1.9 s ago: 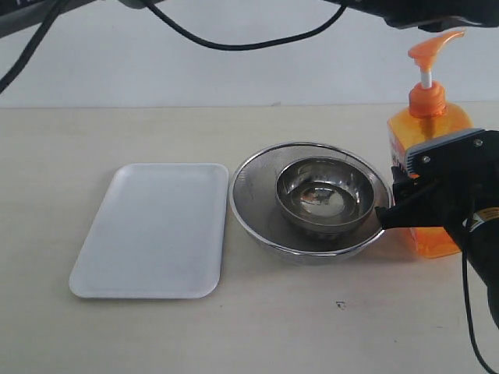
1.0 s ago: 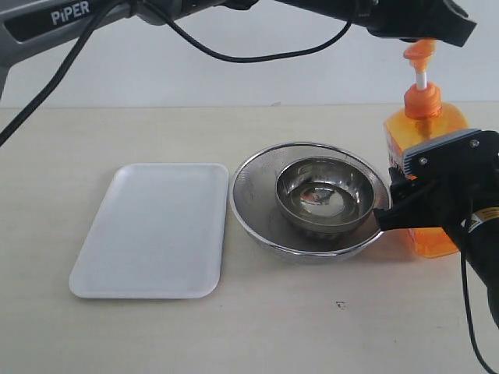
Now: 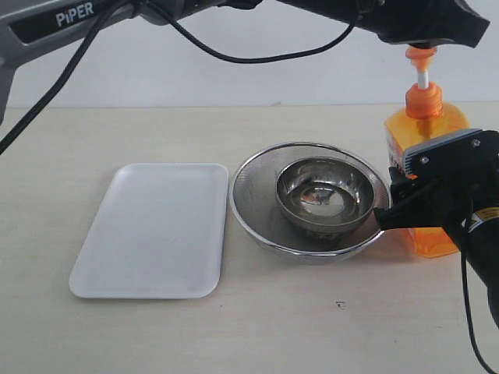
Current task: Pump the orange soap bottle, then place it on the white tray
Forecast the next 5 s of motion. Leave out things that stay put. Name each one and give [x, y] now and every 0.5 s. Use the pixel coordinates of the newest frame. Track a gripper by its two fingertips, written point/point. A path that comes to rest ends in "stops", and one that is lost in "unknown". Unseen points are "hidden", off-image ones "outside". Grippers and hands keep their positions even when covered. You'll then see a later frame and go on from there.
orange soap pump bottle: [429, 168] [429, 168] [428, 167] [427, 167] [427, 167] [426, 167] [424, 168] [423, 168] [420, 169] stops
robot's left gripper: [494, 25]/[497, 26] [420, 26]/[423, 28] [408, 60]/[411, 62] [358, 7]/[360, 8] [312, 59]/[315, 61] [266, 44]/[269, 45] [217, 51]/[221, 51] [221, 46]/[224, 47] [307, 23]/[310, 23] [360, 19]/[363, 19] [370, 41]/[373, 41]
robot's right gripper: [396, 172]/[448, 154] [394, 173]/[446, 154] [395, 172]/[447, 155] [395, 172]/[447, 154] [395, 172]/[447, 154] [396, 174]/[447, 153] [396, 177]/[446, 152] [396, 178]/[445, 152] [394, 179]/[442, 151] [389, 181]/[435, 151] [389, 181]/[435, 151]

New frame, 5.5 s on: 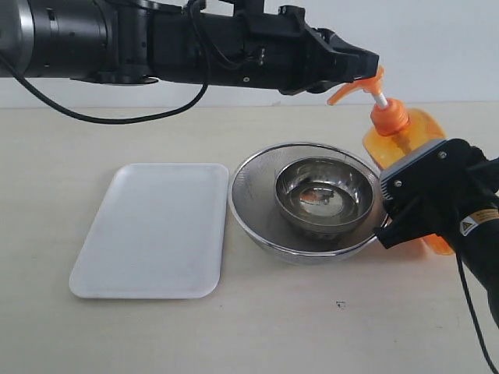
orange soap pump bottle: [416, 169] [421, 170] [421, 170] [426, 173] [415, 168] [411, 165] stops
robot's left gripper: [384, 57]/[387, 57] [385, 69]/[388, 69] [383, 75]/[386, 76] [374, 90]/[376, 90] [370, 70]/[373, 71] [367, 24]/[370, 24] [376, 49]/[379, 49] [391, 71]/[394, 72] [383, 14]/[387, 14] [382, 50]/[385, 50] [382, 60]/[385, 60]
robot's right gripper: [389, 181]/[435, 151] [393, 182]/[440, 152] [391, 181]/[437, 152] [396, 182]/[442, 153] [388, 180]/[435, 150] [380, 173]/[428, 146] stops

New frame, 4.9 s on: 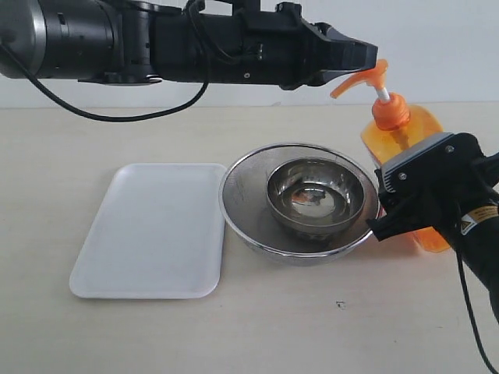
orange soap pump bottle: [411, 166] [412, 166] [413, 166] [429, 165] [438, 164] stops
robot's left gripper: [384, 58]/[387, 58] [380, 68]/[383, 68] [376, 58]/[379, 58] outside [179, 17]/[182, 19] [54, 123]/[57, 126] [1, 212]/[4, 214] outside outside stops
robot's right gripper: [378, 174]/[425, 146] [379, 174]/[426, 146] [380, 173]/[428, 146] [392, 165]/[444, 146] [404, 161]/[459, 150] [405, 161]/[460, 151] [405, 160]/[459, 153] [405, 160]/[459, 153] [404, 159]/[459, 156] stops

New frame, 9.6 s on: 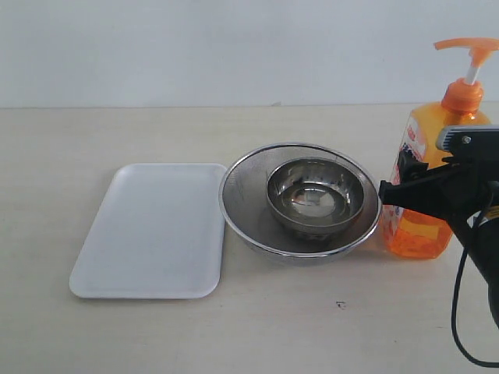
orange soap pump bottle: [437, 165] [439, 161] [434, 78] [329, 94] [224, 110] [141, 129] [148, 154] stops
robot's right gripper: [405, 157]/[458, 156] [406, 153]/[460, 153] [402, 65]/[461, 59] [255, 0]/outside [124, 49]/[182, 29] [113, 133]/[161, 113] [121, 153]/[166, 133] [122, 154]/[167, 135] [115, 141]/[170, 119] [116, 106]/[176, 86] [109, 99]/[171, 77]

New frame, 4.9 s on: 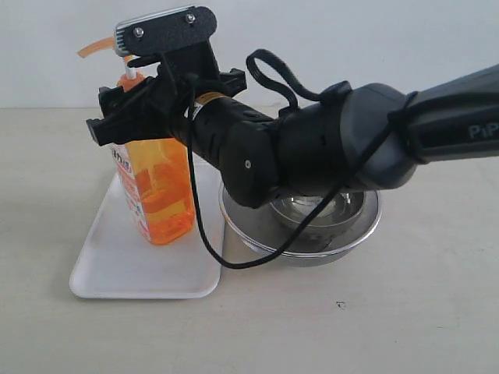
robot's right gripper: [109, 96]/[171, 74] [123, 104]/[160, 89] [232, 122]/[233, 122] [245, 122]/[245, 121] [242, 160]/[243, 159] [387, 145]/[387, 145] outside outside outside outside outside

